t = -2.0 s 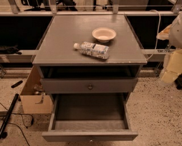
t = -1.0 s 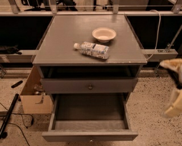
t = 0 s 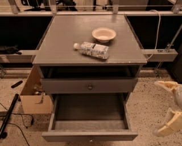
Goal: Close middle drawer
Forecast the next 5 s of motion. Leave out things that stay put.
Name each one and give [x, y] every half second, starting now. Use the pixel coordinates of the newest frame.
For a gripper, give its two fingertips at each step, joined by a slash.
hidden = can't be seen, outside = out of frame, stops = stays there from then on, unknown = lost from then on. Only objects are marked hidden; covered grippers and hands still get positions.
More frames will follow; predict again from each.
robot gripper: [155, 83]/[154, 133] [145, 102]/[142, 140] [135, 126]/[133, 143] [137, 133]/[136, 139] [134, 136]/[134, 138] [129, 137]/[129, 139] [124, 139]/[124, 141] [124, 140]/[124, 142] [123, 140]/[123, 142] [116, 142]/[116, 145] [113, 141]/[113, 143]

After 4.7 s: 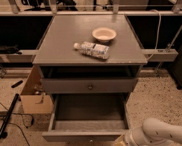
grey wooden drawer: [90, 117] [90, 117] [90, 117] [90, 116] [90, 114] [90, 111] [90, 108] [90, 106] stops
robot gripper: [114, 142]/[114, 145] [113, 140]/[113, 142] [112, 139]/[112, 141] [113, 138]/[112, 143] [115, 134]/[110, 145] [110, 125]/[107, 133] [104, 116]/[103, 120] [101, 110]/[102, 111] [103, 107]/[100, 115] [112, 107]/[105, 125] [114, 110]/[107, 127]

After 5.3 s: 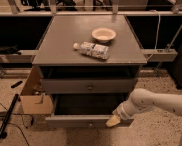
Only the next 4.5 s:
robot gripper: [113, 112]/[107, 125] [111, 117]/[109, 121] [110, 125]/[111, 127] [109, 133]/[109, 135] [109, 133]/[109, 135] [106, 126]/[107, 128] [105, 123]/[106, 125] [104, 125]/[105, 126] [102, 125]/[103, 127] [102, 124]/[103, 126]

